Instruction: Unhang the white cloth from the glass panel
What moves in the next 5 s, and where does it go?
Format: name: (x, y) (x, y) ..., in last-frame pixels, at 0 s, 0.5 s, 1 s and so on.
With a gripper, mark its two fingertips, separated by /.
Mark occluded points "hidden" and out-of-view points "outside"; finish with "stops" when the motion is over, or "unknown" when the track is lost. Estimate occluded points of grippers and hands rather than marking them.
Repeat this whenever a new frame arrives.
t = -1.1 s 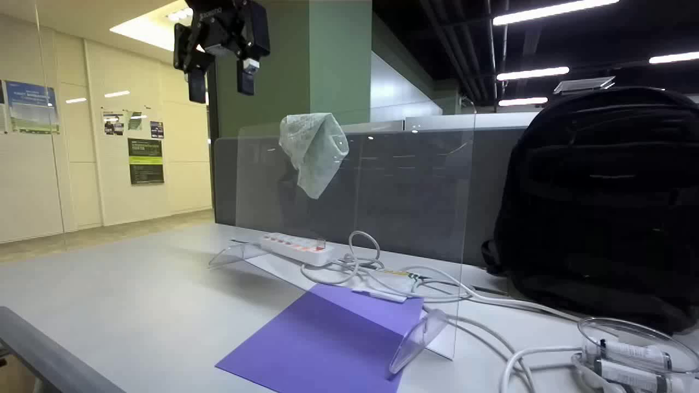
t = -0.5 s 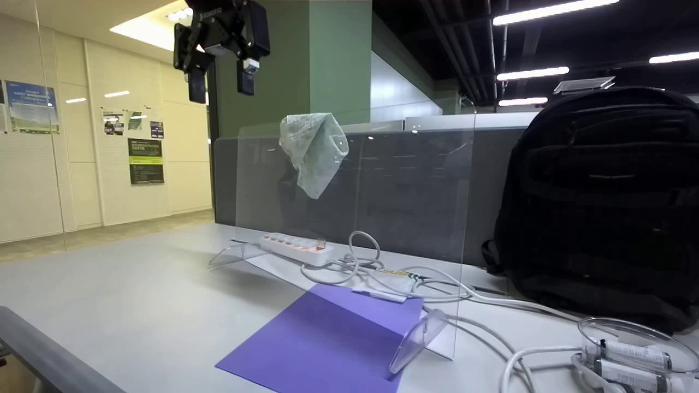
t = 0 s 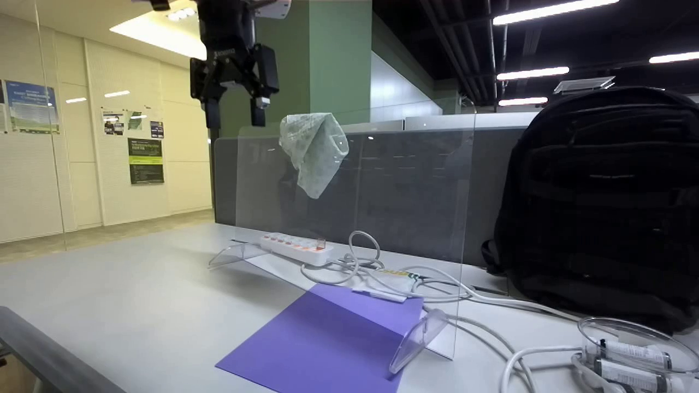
black robot gripper: (214, 128)/(259, 126) (229, 148)/(270, 150) (249, 138)/(288, 136) (270, 125)/(306, 119) (287, 115)/(320, 105) (283, 124)/(311, 118) (272, 134)/(298, 135) (279, 138)/(304, 141) (283, 138)/(306, 141) (276, 136)/(291, 138) (269, 135)/(276, 135)

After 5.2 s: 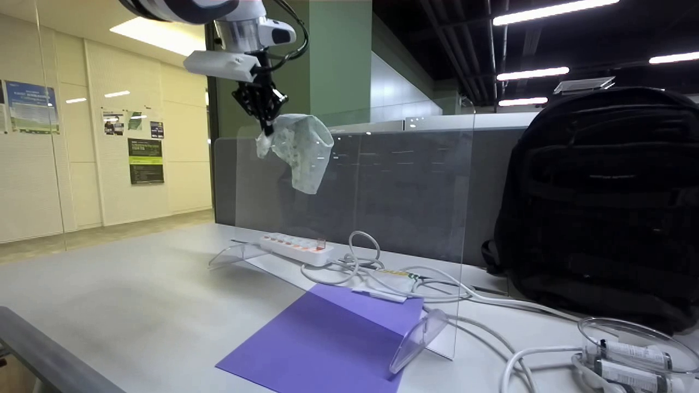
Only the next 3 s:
white patterned cloth: (299, 148) (272, 157) (247, 244) (248, 249) (260, 278) (272, 308) (280, 340)
black robot gripper: (266, 134)/(270, 134) (246, 157)/(249, 158) (226, 182)/(229, 185) (215, 200)/(218, 202) (231, 220)/(236, 223) (247, 240)/(253, 243) (249, 215)/(274, 212)

